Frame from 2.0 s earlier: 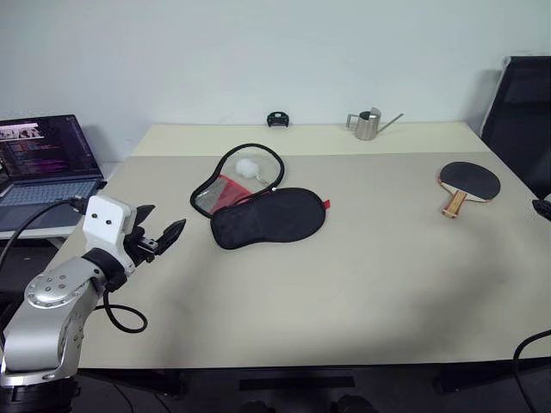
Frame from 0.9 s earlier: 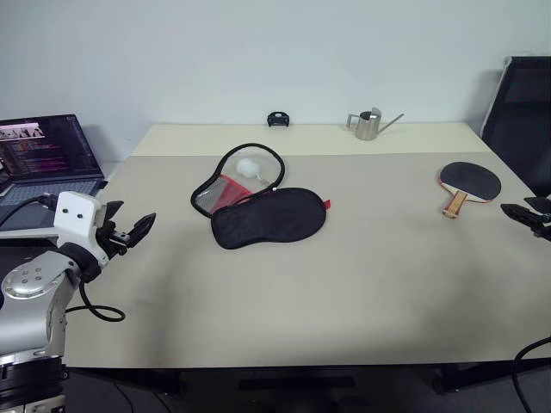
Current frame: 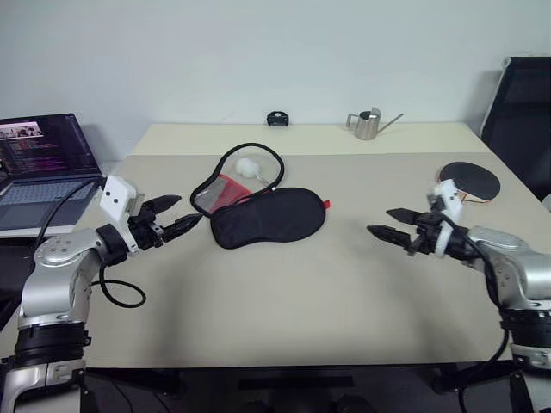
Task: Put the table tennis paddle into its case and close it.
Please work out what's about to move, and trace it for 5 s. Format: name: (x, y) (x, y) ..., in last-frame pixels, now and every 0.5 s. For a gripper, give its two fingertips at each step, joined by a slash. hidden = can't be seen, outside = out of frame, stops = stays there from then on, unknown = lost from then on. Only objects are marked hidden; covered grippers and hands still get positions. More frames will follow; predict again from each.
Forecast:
black and red paddle case: (257, 200) (257, 199) (249, 198) (248, 197) (253, 198) (268, 201) (287, 204) (305, 207) (302, 209) (303, 213) (303, 213)
white plush keychain: (248, 169) (250, 167) (239, 167) (239, 167) (242, 168) (250, 174) (260, 181) (270, 188) stops
left gripper: (182, 197)/(202, 214) (187, 194)/(207, 212) (187, 194)/(206, 212) (186, 193)/(205, 211) (186, 195)/(205, 212) (190, 195)/(209, 213) (194, 195)/(213, 213) (199, 195)/(218, 213) (203, 195)/(221, 213) (216, 193)/(233, 212) (230, 192)/(244, 213)
right gripper: (366, 227)/(386, 212) (313, 224)/(336, 219) (291, 224)/(313, 219) (285, 220)/(305, 216) (300, 221)/(307, 216) (321, 216)/(325, 211) (343, 209)/(346, 205) (365, 203)/(368, 200) (368, 186)/(376, 178) (368, 182)/(377, 174) (346, 216)/(352, 212)

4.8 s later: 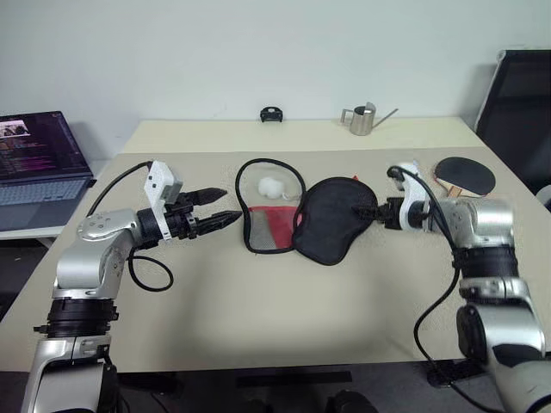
black and red paddle case: (304, 213) (303, 213) (302, 213) (307, 213) (317, 214) (324, 215) stops
left gripper: (228, 192)/(243, 213) (232, 193)/(246, 214) (237, 193)/(250, 216) (237, 194)/(250, 217) (236, 195)/(249, 219) (236, 198)/(249, 220) (236, 198)/(249, 221) (237, 198)/(250, 220) (244, 194)/(256, 217) (248, 190)/(261, 214) (245, 189)/(258, 213)
right gripper: (352, 211)/(356, 207) (336, 224)/(347, 219) (320, 237)/(338, 232) (324, 243)/(335, 238) (348, 239)/(353, 235) (363, 236)/(367, 232) (369, 233)/(373, 229) (373, 227)/(379, 225) (409, 204)/(432, 199) (423, 193)/(458, 190) (419, 198)/(456, 200)

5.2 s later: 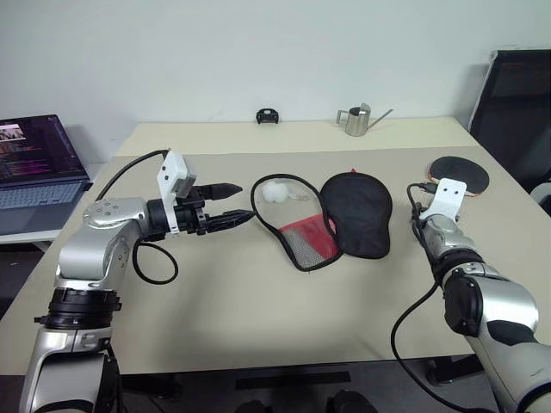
table tennis paddle: (457, 181) (457, 181) (457, 181) (457, 181) (457, 181) (457, 181) (453, 182) (443, 186) stops
right gripper: (417, 202)/(454, 207) (416, 199)/(458, 203) (423, 193)/(461, 195) (427, 190)/(464, 192) (430, 188)/(467, 192) (428, 184)/(466, 187) (427, 184)/(465, 187) (428, 185)/(466, 188) (424, 191)/(461, 194) (434, 201)/(449, 202) (438, 206)/(450, 204)

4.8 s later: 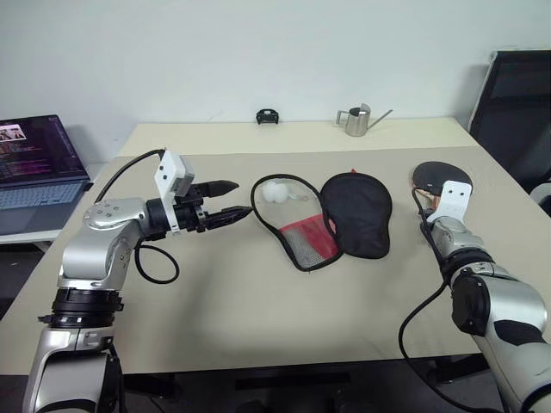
table tennis paddle: (443, 187) (441, 190) (430, 228) (427, 229) (424, 229) (430, 229) (409, 202) (372, 193) (357, 201) (355, 206) (356, 209)
left gripper: (239, 185)/(253, 209) (256, 194)/(267, 220) (269, 200)/(277, 227) (269, 199)/(278, 226) (266, 199)/(274, 227) (249, 196)/(258, 222) (239, 193)/(249, 219) stops
right gripper: (437, 202)/(448, 202) (441, 213)/(454, 207) (437, 266)/(450, 250) (421, 256)/(443, 243) (414, 250)/(439, 240) (427, 251)/(445, 243) (410, 228)/(426, 222) (371, 220)/(386, 215) (353, 226)/(368, 221) (347, 223)/(369, 218) (351, 214)/(380, 207)

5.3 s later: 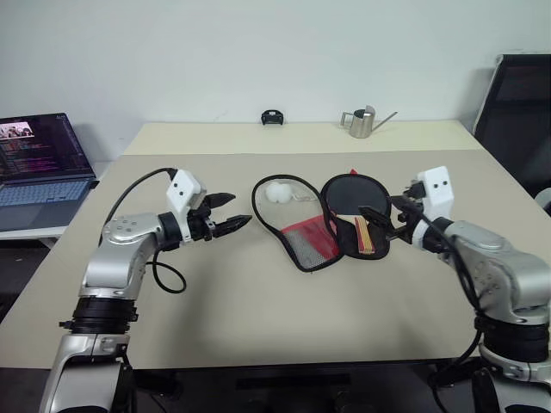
black and red paddle case: (324, 219) (335, 215) (349, 210) (363, 205) (366, 213) (363, 215) (363, 215) (360, 214) (355, 213) (353, 213) (331, 235)
table tennis paddle: (357, 209) (361, 210) (365, 211) (369, 212) (367, 211) (365, 210) (365, 210) (361, 209) (357, 208) (354, 208) (332, 230)
left gripper: (236, 196)/(252, 217) (265, 194)/(281, 212) (298, 186)/(315, 203) (332, 177)/(350, 194) (342, 173)/(360, 189) (311, 167)/(328, 186) (277, 171)/(293, 194) (274, 171)/(289, 194) (270, 177)/(285, 199) (251, 203)/(263, 226) (262, 234)/(268, 261)
right gripper: (358, 208)/(388, 198) (373, 210)/(400, 194) (387, 213)/(414, 196) (400, 216)/(427, 197) (404, 214)/(434, 200) (395, 214)/(422, 205) (384, 218)/(409, 213) (370, 225)/(395, 220) (363, 225)/(379, 222) (360, 228)/(364, 224) (337, 251)/(340, 247)

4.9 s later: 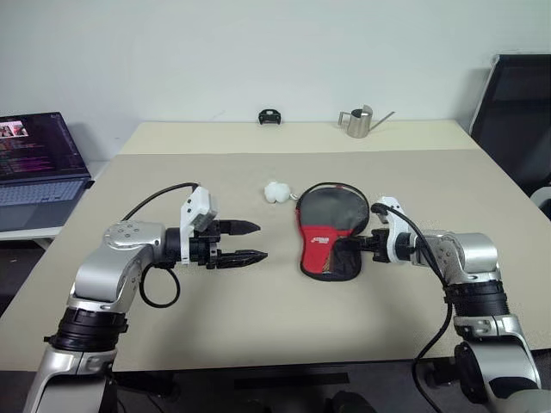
black and red paddle case: (331, 229) (329, 261) (332, 279) (337, 283) (341, 287) stops
table tennis paddle: (333, 224) (330, 255) (333, 273) (337, 277) (342, 281) stops
white plush keychain: (277, 192) (285, 201) (290, 212) (292, 215) (294, 218) stops
left gripper: (261, 228)/(268, 255) (268, 257)/(269, 287) (273, 264)/(274, 295) (274, 264)/(275, 295) (276, 264)/(276, 296) (275, 258)/(277, 289) (262, 230)/(271, 255) (248, 207)/(264, 226) (268, 194)/(290, 212) (284, 212)/(307, 231) (291, 217)/(305, 229)
right gripper: (336, 245)/(339, 241) (341, 275)/(343, 270) (344, 295)/(348, 290) (353, 302)/(365, 296) (362, 309)/(382, 303) (370, 307)/(394, 298) (341, 288)/(362, 270) (318, 271)/(337, 249) (311, 271)/(331, 250) (303, 271)/(324, 251) (303, 272)/(324, 251)

